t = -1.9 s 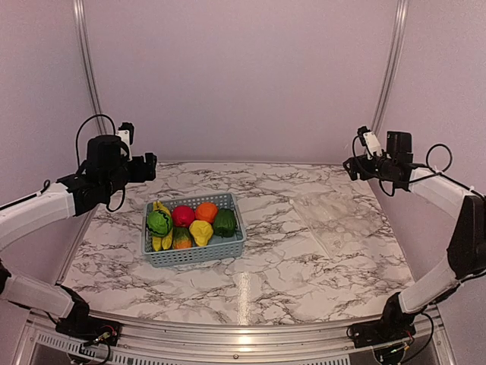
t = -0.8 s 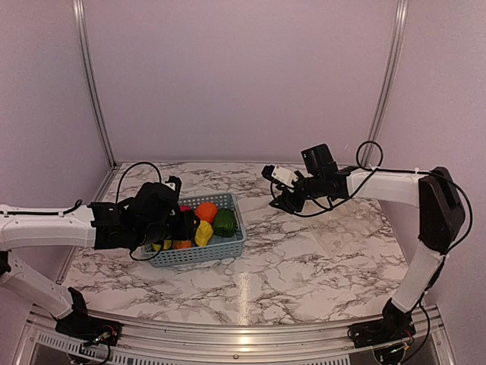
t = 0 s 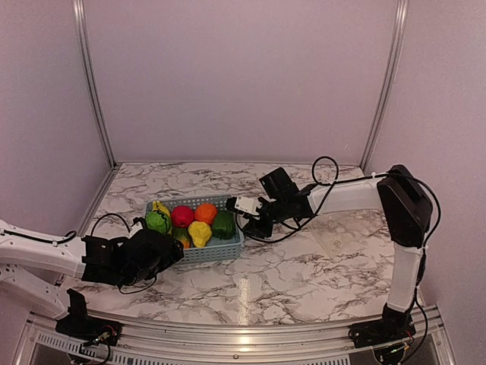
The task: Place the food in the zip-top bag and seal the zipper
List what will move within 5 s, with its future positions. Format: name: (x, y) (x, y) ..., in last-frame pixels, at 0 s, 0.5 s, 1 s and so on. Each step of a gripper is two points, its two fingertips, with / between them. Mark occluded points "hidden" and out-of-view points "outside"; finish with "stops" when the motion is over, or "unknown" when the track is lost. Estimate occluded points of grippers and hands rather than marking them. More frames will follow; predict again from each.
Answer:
blue-gray perforated basket: (194, 228) (184, 232) (202, 226) (214, 226) (213, 231) stops
small striped toy watermelon: (158, 222) (152, 211) (178, 199) (200, 196) (210, 200) (211, 199) (212, 198) (212, 198) (213, 196) (219, 182) (249, 168)
toy orange: (206, 214) (201, 220) (221, 219) (233, 226) (232, 241) stops
red toy apple: (182, 217) (179, 214) (202, 209) (220, 211) (228, 221) stops
yellow toy pear: (200, 233) (183, 237) (199, 230) (208, 230) (207, 237) stops
yellow toy banana bunch: (161, 227) (158, 214) (182, 204) (202, 201) (212, 206) stops
orange-green toy mango: (180, 240) (166, 237) (183, 227) (195, 223) (197, 226) stops
green toy bell pepper: (223, 225) (207, 240) (221, 237) (223, 242) (213, 253) stops
clear zip-top bag: (338, 221) (338, 221) (338, 221) (338, 221) (338, 221) (340, 210) (323, 192) (317, 191) (316, 192) (312, 189) (306, 187)
robot's left gripper: (161, 259)/(181, 244) (140, 242)/(156, 228) (154, 224)/(162, 220) (176, 214)/(177, 214) (174, 213)/(175, 213) (164, 199)/(185, 196) (187, 175)/(215, 175) (200, 189)/(226, 192) (200, 195)/(224, 199) (198, 192)/(219, 195) (241, 165)/(262, 163)
robot's right gripper: (241, 233)/(245, 219) (229, 247)/(231, 230) (295, 206)/(304, 194) (307, 224)/(315, 215) (311, 227)/(314, 223) (316, 206)/(316, 206) (309, 185)/(309, 185) (306, 187)/(306, 187) (305, 188)/(305, 188) (305, 185)/(305, 185) (296, 171)/(296, 171)

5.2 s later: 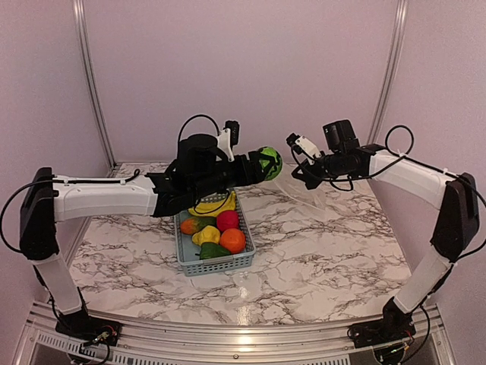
small striped toy watermelon: (267, 163) (282, 167) (281, 166) (280, 167) hidden hidden (294, 192) (315, 188) (331, 184) (337, 203) (333, 202)
clear zip-top bag: (303, 187) (296, 182) (294, 175) (300, 174) (295, 176) (294, 178) (291, 181) (309, 164) (321, 165) (315, 190) (311, 185)
robot's left gripper: (254, 164)/(273, 161) (274, 170)/(290, 164) (271, 170)/(286, 163) (269, 172)/(286, 164) (274, 166)/(293, 159) (274, 171)/(293, 165) (269, 157)/(295, 149) (248, 161)/(277, 162) (206, 169)/(238, 178) (205, 181)/(233, 192) (206, 205)/(230, 216)
robot's right gripper: (293, 175)/(293, 175) (292, 170)/(292, 170) (294, 161)/(294, 161) (291, 157)/(291, 157) (288, 159)/(288, 159) (289, 159)/(289, 159) (295, 161)/(295, 161) (331, 140)/(331, 140) (317, 163)/(317, 163) (309, 175)/(309, 175) (310, 168)/(310, 168)

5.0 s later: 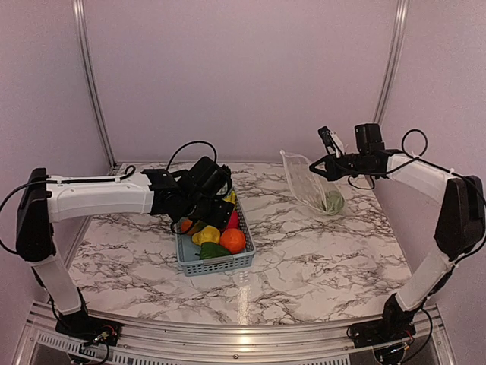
small striped toy watermelon: (333, 202) (332, 202) (330, 202) (330, 202) (316, 205) (301, 207) (295, 209) stops
toy orange: (232, 241) (232, 241) (234, 242) (232, 240) (246, 211) (260, 181) (275, 169) (282, 172) (283, 185) (289, 205) (295, 203)
clear zip-top bag: (311, 185) (309, 188) (308, 187) (308, 187) (300, 186) (292, 186) (288, 185) (286, 183) (284, 183) (286, 183) (289, 179)
robot's left gripper: (206, 205)/(230, 216) (221, 225)/(244, 234) (225, 235)/(246, 243) (223, 232)/(242, 239) (230, 186)/(251, 191) (244, 171)/(264, 173) (268, 166)/(286, 164) (266, 180)/(282, 176) (270, 172)/(290, 165) (263, 173)/(288, 167) (214, 167)/(242, 170)
robot's right gripper: (310, 168)/(310, 168) (307, 172)/(307, 172) (307, 171)/(307, 171) (308, 171)/(308, 171) (307, 172)/(307, 172) (292, 171)/(292, 171) (289, 164)/(289, 164) (289, 158)/(289, 158) (287, 158)/(287, 158) (291, 156)/(291, 156) (302, 151)/(302, 151)

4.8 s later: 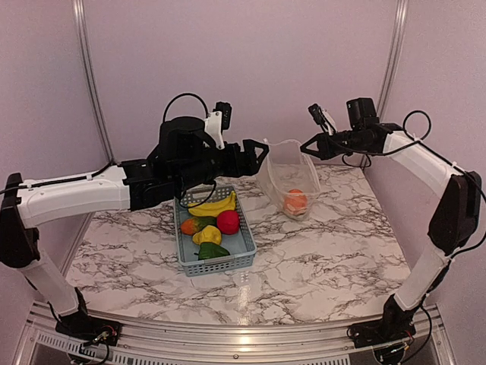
small striped toy watermelon: (296, 205) (294, 204) (291, 203) (289, 204) (289, 204) (289, 204) (289, 204) (290, 203) (280, 204) (283, 200) (285, 201)
toy orange: (295, 202) (296, 206) (297, 211) (298, 214) (298, 214) (298, 214) (298, 214) (300, 209) (295, 206) (295, 204) (291, 208)
red toy apple: (228, 222) (228, 222) (228, 222) (228, 222) (228, 222) (227, 222) (225, 221) (235, 182) (277, 175) (284, 174) (276, 196)
clear zip-top bag: (289, 178) (289, 181) (288, 187) (286, 190) (286, 190) (286, 190) (286, 190) (287, 187) (285, 184) (283, 182) (281, 183)
robot's left gripper: (239, 151)/(267, 150) (172, 202)/(200, 210) (175, 217)/(203, 225) (195, 225)/(221, 232) (207, 213)/(232, 219) (217, 212)/(239, 217) (218, 214)/(236, 218) (220, 174)/(238, 176) (270, 166)/(286, 170) (271, 169)/(290, 170) (269, 170)/(294, 171)
robot's right gripper: (301, 149)/(301, 149) (303, 159)/(303, 159) (298, 173)/(298, 173) (297, 176)/(297, 176) (297, 176)/(297, 176) (297, 176)/(297, 176) (297, 176)/(297, 176) (297, 166)/(297, 166) (291, 159)/(291, 159) (291, 155)/(291, 155) (291, 152)/(291, 152)

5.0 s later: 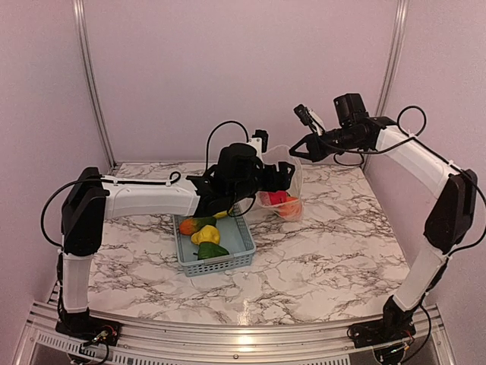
small striped toy watermelon: (284, 201) (294, 199) (304, 197) (312, 195) (312, 195) (312, 195) (312, 195) (311, 195) (310, 195) (303, 197) hidden
toy orange: (290, 208) (299, 208) (308, 209) (315, 209) (315, 209) (315, 209) (315, 209) (314, 209) (314, 209) (309, 210) (296, 210)
red toy apple: (276, 196) (282, 198) (289, 199) (295, 201) (295, 201) (295, 201) (295, 201) (294, 201) (294, 201) (290, 201) (277, 204)
yellow toy pear: (207, 236) hidden hidden hidden hidden hidden hidden (212, 242) (212, 237) (221, 212) (268, 193)
clear zip-top bag: (281, 182) (287, 188) (293, 194) (298, 199) (298, 199) (298, 199) (298, 199) (297, 199) (297, 198) (294, 196) (287, 191)
robot's left gripper: (269, 169)/(294, 169) (267, 161)/(292, 171) (211, 213)/(237, 223) (200, 234)/(226, 241) (197, 244)/(225, 251) (202, 249)/(227, 256) (199, 234)/(226, 241) (205, 233)/(228, 240) (209, 233)/(222, 237) (212, 207)/(225, 210) (263, 182)/(275, 187)
robot's right gripper: (291, 152)/(291, 152) (313, 137)/(313, 137) (303, 159)/(303, 159) (295, 175)/(295, 175) (294, 175)/(294, 175) (295, 174)/(295, 174) (295, 174)/(295, 174) (295, 172)/(295, 172) (295, 172)/(295, 172) (296, 169)/(296, 169) (290, 157)/(290, 157)

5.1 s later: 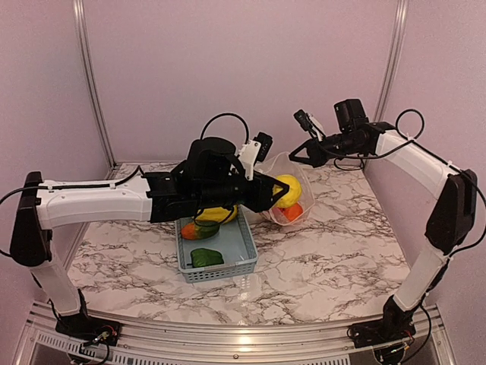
small striped toy watermelon: hidden hidden hidden (286, 202) hidden hidden (311, 200) (311, 200) (309, 200) (307, 200) (305, 202)
toy orange: (292, 211) (293, 212) (293, 212) (296, 213) (307, 210) (312, 214) stops
red toy apple: (273, 205) (271, 205) hidden hidden (283, 196) (289, 201) (293, 205) (293, 205) (292, 206) (290, 208) (289, 210)
yellow toy pear: (284, 191) (295, 196) (294, 209) hidden (298, 206) (298, 213) (298, 218) stops
clear zip-top bag: (286, 190) (285, 191) (284, 192) (284, 192) (300, 186) (301, 195) (301, 202) (301, 202) (301, 202) (299, 202) (298, 205)
robot's left gripper: (275, 184)/(287, 188) (288, 187)/(300, 193) (286, 188)/(304, 197) (280, 188)/(302, 201) (262, 186)/(286, 199) (221, 200)/(244, 211) (197, 208)/(215, 219) (200, 219)/(213, 231) (200, 218)/(211, 230) (202, 217)/(212, 227) (215, 202)/(225, 209)
robot's right gripper: (290, 158)/(290, 158) (290, 160)/(290, 160) (290, 160)/(290, 160) (293, 159)/(293, 159) (318, 145)/(318, 145) (306, 170)/(306, 170) (304, 171)/(304, 171) (304, 171)/(304, 171) (305, 170)/(305, 170) (307, 168)/(307, 168) (305, 175)/(305, 175)

